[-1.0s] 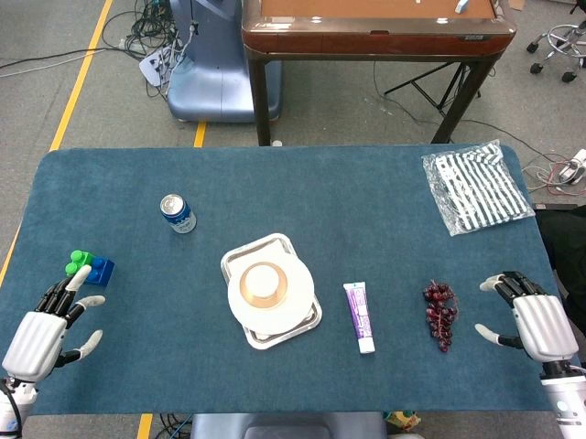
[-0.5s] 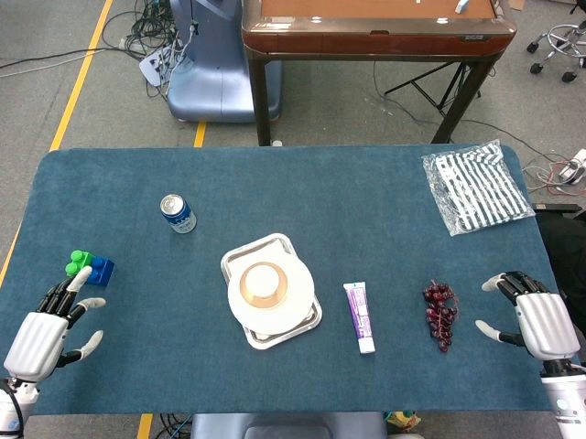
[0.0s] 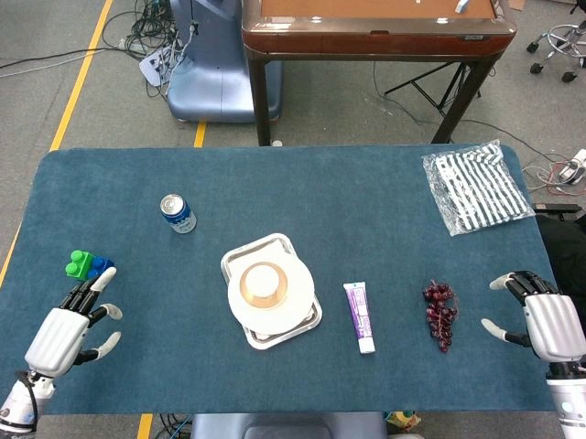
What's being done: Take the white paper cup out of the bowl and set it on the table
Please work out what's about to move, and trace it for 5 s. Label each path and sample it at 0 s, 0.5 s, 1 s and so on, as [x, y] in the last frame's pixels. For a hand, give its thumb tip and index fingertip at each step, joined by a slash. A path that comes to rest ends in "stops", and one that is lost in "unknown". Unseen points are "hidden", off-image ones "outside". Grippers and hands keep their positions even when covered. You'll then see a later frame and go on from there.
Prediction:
left robot hand: [119, 334]/[120, 316] [159, 333]/[164, 314] [196, 330]/[204, 310] [211, 323]/[223, 294] [229, 319]/[243, 288] [244, 315]/[257, 285] [250, 308]/[261, 282] [253, 303]/[259, 282] [256, 303]/[259, 285] [256, 299]/[255, 287] [255, 298]/[251, 288]
right robot hand: [483, 321]/[492, 286] [487, 320]/[496, 286] [487, 321]/[496, 287] [490, 321]/[499, 287] [492, 321]/[501, 286] [492, 321]/[501, 287] [492, 321]/[502, 287] [493, 321]/[502, 287] stops

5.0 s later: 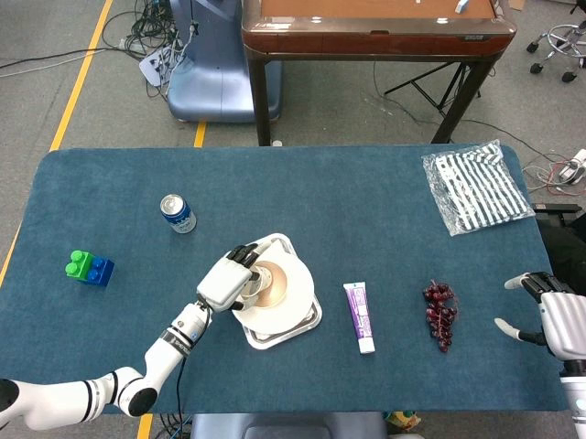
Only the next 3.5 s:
white paper cup: [255, 280] [246, 277] [194, 268] [156, 266] [145, 267] stops
left robot hand: [255, 298]/[251, 288] [248, 296]/[243, 285] [202, 285]/[197, 275] [167, 281]/[163, 272] [154, 282]/[150, 272] [151, 282]/[149, 269] [142, 285]/[144, 267] [125, 302]/[128, 284]

